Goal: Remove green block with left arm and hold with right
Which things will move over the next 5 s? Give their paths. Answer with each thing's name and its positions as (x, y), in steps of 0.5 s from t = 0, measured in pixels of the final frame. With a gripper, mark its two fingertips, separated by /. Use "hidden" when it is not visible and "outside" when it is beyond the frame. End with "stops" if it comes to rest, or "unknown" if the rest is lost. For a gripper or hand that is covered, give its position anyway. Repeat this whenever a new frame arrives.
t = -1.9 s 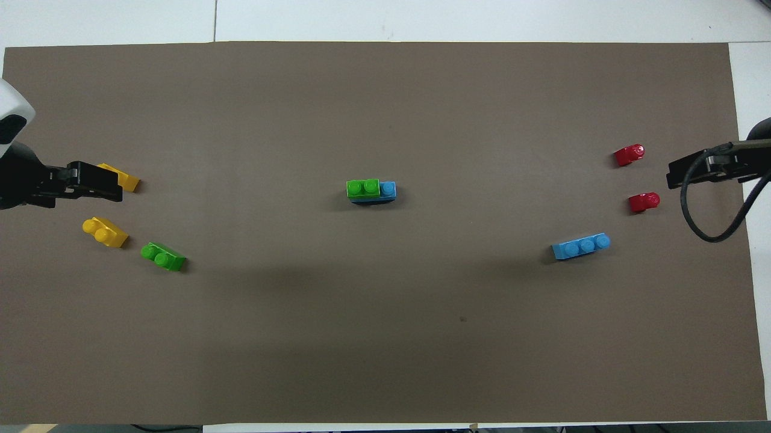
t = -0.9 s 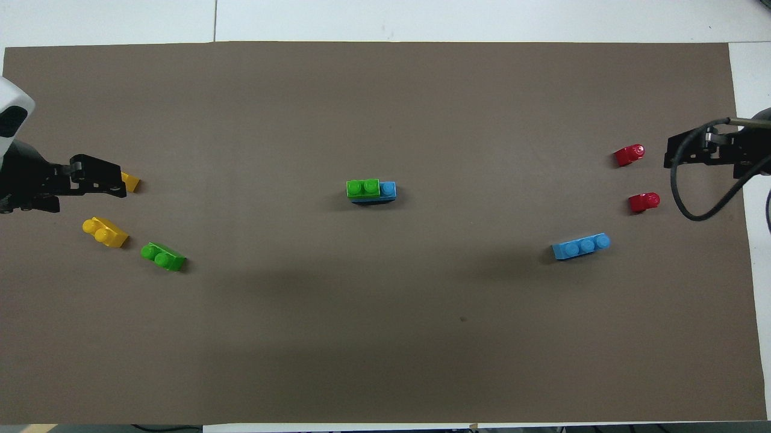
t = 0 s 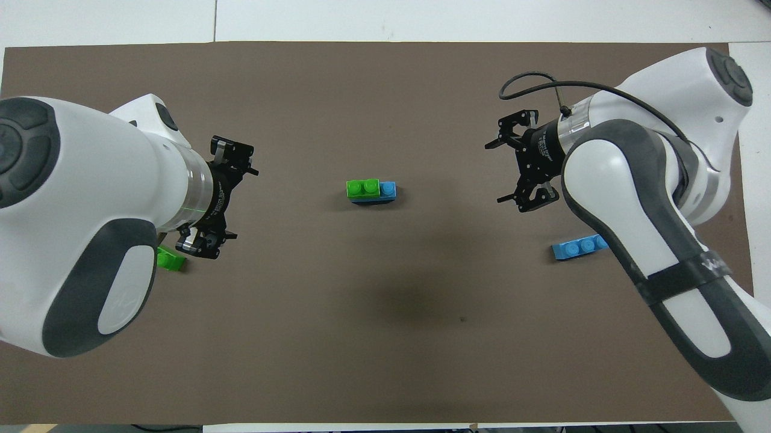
green block: (363, 189) (363, 189) (363, 189) (363, 189) (363, 189) (363, 189) (364, 192) (365, 193) (366, 189) (361, 182) (333, 169)
robot's left gripper: (248, 172)/(227, 230) (303, 179)/(299, 233) (335, 173)/(340, 222) (344, 172)/(351, 216) (344, 164)/(354, 207) (345, 159)/(356, 201) (345, 160)/(356, 202) (344, 163)/(355, 205) (350, 178)/(354, 196) (349, 178)/(353, 194) (317, 163)/(321, 181)
robot's right gripper: (502, 197)/(490, 148) (449, 205)/(445, 163) (424, 206)/(422, 166) (405, 208)/(404, 166) (398, 210)/(398, 168) (392, 212)/(391, 174) (388, 206)/(387, 180) (387, 201)/(386, 186) stops

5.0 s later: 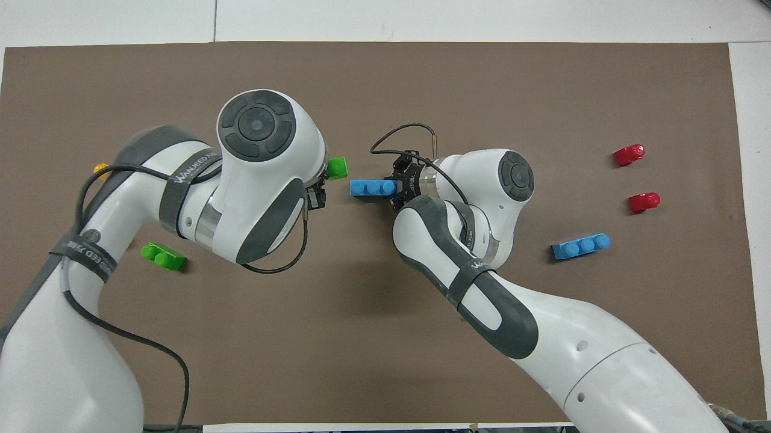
green block: (330, 168) (265, 159) (192, 175) (176, 188) stops
long blue block: (373, 188) (428, 147) (520, 150) (551, 165) (555, 174) stops
robot's left gripper: (314, 162)/(318, 180) (244, 149)/(244, 168) (176, 163)/(170, 179) (167, 176)/(159, 191) (168, 177)/(160, 191) (170, 174)/(158, 190) (167, 158)/(139, 192) (136, 151)/(91, 177) (111, 162)/(53, 175) (117, 175)/(54, 185) (119, 178)/(55, 185)
robot's right gripper: (388, 195)/(388, 180) (449, 153)/(448, 137) (536, 155)/(534, 140) (565, 172)/(562, 157) (564, 180)/(561, 165) (565, 181)/(561, 166) (574, 182)/(563, 144) (622, 175)/(596, 137) (649, 176)/(601, 152) (683, 202)/(623, 196) (690, 190)/(628, 187)

